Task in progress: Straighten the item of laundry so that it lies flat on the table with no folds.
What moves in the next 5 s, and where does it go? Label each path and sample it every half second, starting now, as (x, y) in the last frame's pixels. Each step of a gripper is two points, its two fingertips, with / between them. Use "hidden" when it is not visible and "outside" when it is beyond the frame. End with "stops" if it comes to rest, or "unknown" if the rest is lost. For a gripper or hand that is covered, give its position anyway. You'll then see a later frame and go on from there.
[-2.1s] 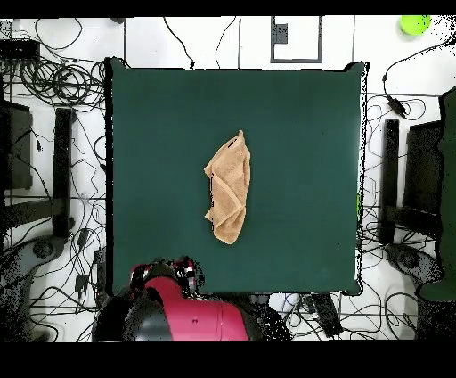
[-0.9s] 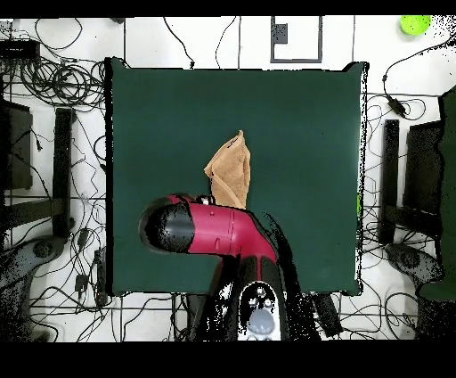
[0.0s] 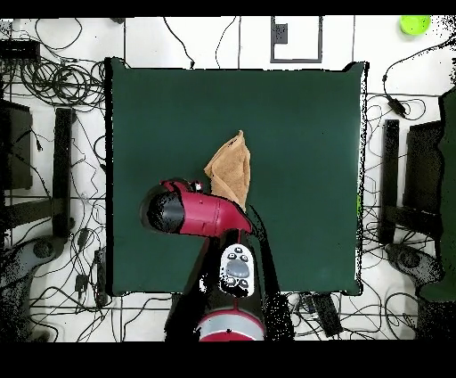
gripper: (180, 184)/(194, 184) (191, 177)/(205, 178) (175, 180)/(189, 182) (129, 182)/(143, 187) (137, 180)/(151, 186) (188, 174)/(201, 180) (228, 180)/(241, 187) (224, 184)/(237, 189) (214, 184)/(228, 188) (212, 192)/(225, 195) (209, 199)/(223, 202)

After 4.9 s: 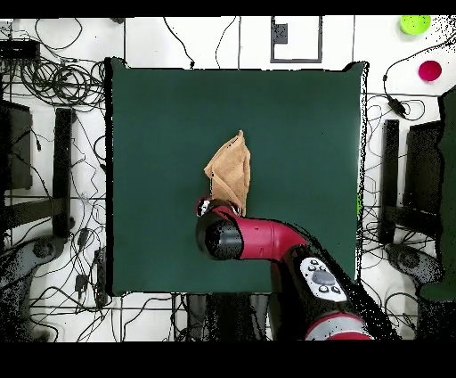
tan towel: (229, 187) (229, 187) (232, 190) (236, 191) stops
pink bowl: (430, 71) (427, 65) (428, 57) (431, 54) (432, 53) (431, 53) (429, 56) (427, 60) (428, 65) stops
gripper: (210, 198)/(223, 201) (209, 206)/(222, 208) (218, 209)/(231, 211) (228, 207)/(241, 210) (231, 207)/(244, 210) (233, 206)/(246, 209) (239, 203)/(253, 205) (242, 203)/(256, 206) (240, 206)/(254, 208) (230, 217)/(244, 219) (219, 230)/(232, 231)

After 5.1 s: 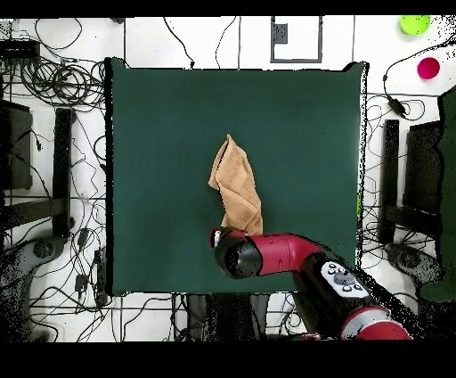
pink bowl: (428, 68) (427, 65) (427, 61) (428, 57) (429, 56) (429, 56) (428, 58) (427, 61) stops
gripper: (218, 232)/(231, 232) (221, 233)/(234, 234) (229, 233)/(241, 234) (237, 227)/(250, 229) (246, 223)/(259, 226) (243, 225)/(256, 227) (239, 226)/(252, 227) (229, 231)/(242, 232) (227, 233)/(240, 233) (231, 229)/(244, 230) (238, 221)/(251, 222)

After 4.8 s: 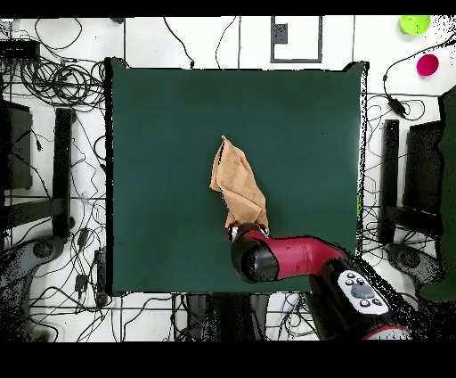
tan towel: (241, 193) (241, 193) (241, 193) (241, 193) (241, 192) (240, 192) (234, 191) (226, 192) (216, 195) (205, 198) (200, 199)
gripper: (236, 223)/(249, 224) (245, 220)/(245, 220) (245, 219)/(245, 219) (247, 217)/(247, 217) (249, 215)/(249, 215) (243, 219)/(243, 219) (230, 218)/(230, 218) (212, 221)/(212, 221) (193, 227)/(193, 227) (179, 235)/(179, 235) (174, 234)/(174, 234)

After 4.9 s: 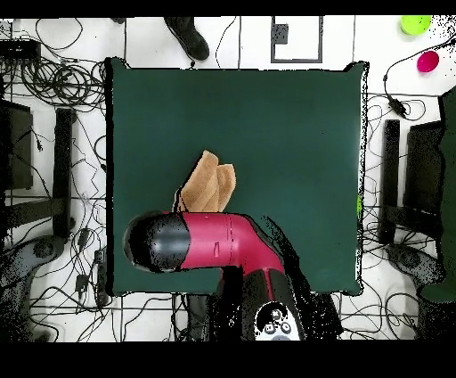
tan towel: (201, 198) (199, 200) (204, 205) (209, 206) (216, 206) (221, 202) (224, 198) (228, 190) (235, 176) (239, 163) (243, 155)
gripper: (174, 234)/(174, 234) (182, 236)/(182, 236) (205, 239)/(205, 239) (216, 237)/(216, 237) (220, 229)/(220, 229) (223, 221)/(223, 221) (226, 213)/(226, 213) (230, 198)/(230, 198) (237, 176)/(237, 176) (244, 160)/(244, 160) (252, 148)/(252, 148)

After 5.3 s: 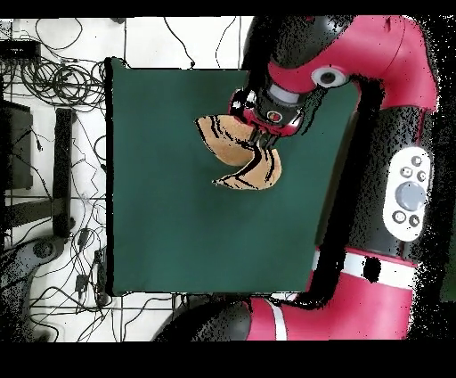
tan towel: (245, 151) (246, 145) (255, 144) (248, 139) (248, 129) (247, 124) (250, 120) (252, 118) (253, 120) stops
gripper: (255, 142)/(255, 142) (257, 138)/(257, 138) (262, 139)/(262, 139) (260, 134)/(260, 134) (253, 113)/(253, 113) (253, 112)/(253, 112) (251, 101)/(251, 101) (252, 87)/(252, 87) (252, 90)/(252, 90) (252, 91)/(252, 91) (244, 96)/(244, 96)

